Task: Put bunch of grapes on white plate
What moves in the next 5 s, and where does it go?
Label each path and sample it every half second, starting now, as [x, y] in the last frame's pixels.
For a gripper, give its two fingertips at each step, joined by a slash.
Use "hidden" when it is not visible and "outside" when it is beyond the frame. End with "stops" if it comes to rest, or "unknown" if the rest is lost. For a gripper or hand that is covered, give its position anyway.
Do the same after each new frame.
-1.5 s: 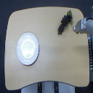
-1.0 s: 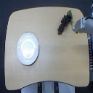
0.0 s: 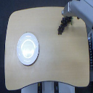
bunch of dark grapes: [65, 23] [65, 23] [65, 23] [65, 23] [65, 23] [65, 23] [65, 22] [64, 22] [62, 21] [61, 18] [58, 14]
gray robot gripper: [66, 17]/[78, 18] [63, 19]/[75, 20] [60, 20]/[71, 21] [59, 22]/[70, 23] [59, 23]/[69, 25] [58, 25]/[68, 26] [59, 26]/[67, 26] [60, 26]/[66, 26] [60, 25]/[64, 25] [59, 22]/[62, 22] [56, 18]/[60, 19]

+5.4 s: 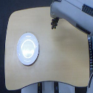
bunch of dark grapes: [56, 14] [44, 23] [35, 34] [31, 41] [28, 44] [27, 44] [28, 45] [29, 45] stops
gray robot gripper: [53, 18]/[57, 18] [42, 27]/[46, 27] [33, 38]/[37, 38] [28, 45]/[32, 45] [26, 47]/[30, 48] [25, 48]/[29, 48] [24, 48]/[30, 48] [23, 49]/[32, 49] [22, 49]/[33, 50] [21, 48]/[32, 48] [20, 42]/[32, 43]

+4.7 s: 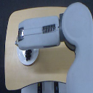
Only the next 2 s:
gray robot gripper: [20, 46]/[32, 47] [21, 39]/[33, 40] [27, 33]/[40, 34] [41, 27]/[55, 28] [55, 25]/[68, 26]

